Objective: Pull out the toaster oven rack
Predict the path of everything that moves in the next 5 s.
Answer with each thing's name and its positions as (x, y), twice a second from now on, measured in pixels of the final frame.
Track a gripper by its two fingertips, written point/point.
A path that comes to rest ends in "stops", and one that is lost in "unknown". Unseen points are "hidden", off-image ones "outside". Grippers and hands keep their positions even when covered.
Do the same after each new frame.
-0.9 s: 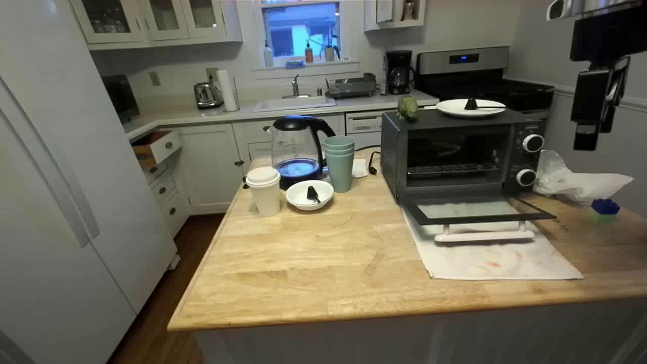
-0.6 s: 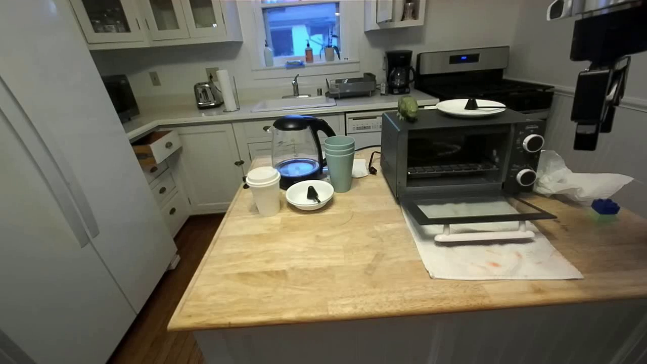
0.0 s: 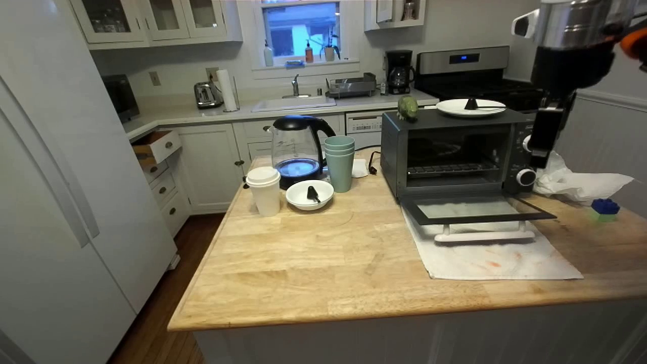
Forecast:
gripper: (549, 138)/(536, 164) (503, 150)/(494, 184) (493, 151)/(484, 186) (487, 152)/(479, 187) (478, 148)/(465, 182) (464, 146)/(454, 181) (450, 148)/(444, 182) (441, 144)/(436, 178) (435, 145)/(431, 175) (432, 157)/(430, 171) (432, 166)/(432, 169)

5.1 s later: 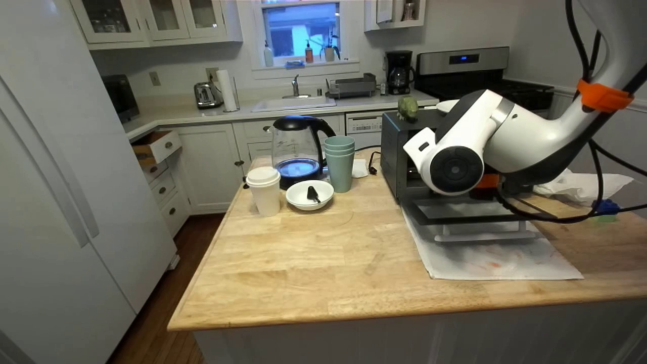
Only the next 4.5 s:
wire oven rack: (448, 165) (450, 169) (453, 172) (455, 176) (456, 177) (462, 186) stops
gripper: (432, 166)/(432, 169) (437, 170)/(436, 174) (444, 175)/(444, 179) (449, 178)/(449, 183) (454, 180)/(454, 184) (465, 190)/(467, 207) (471, 177)/(475, 214) (473, 172)/(476, 211) (491, 178)/(487, 210) (493, 197)/(478, 221)

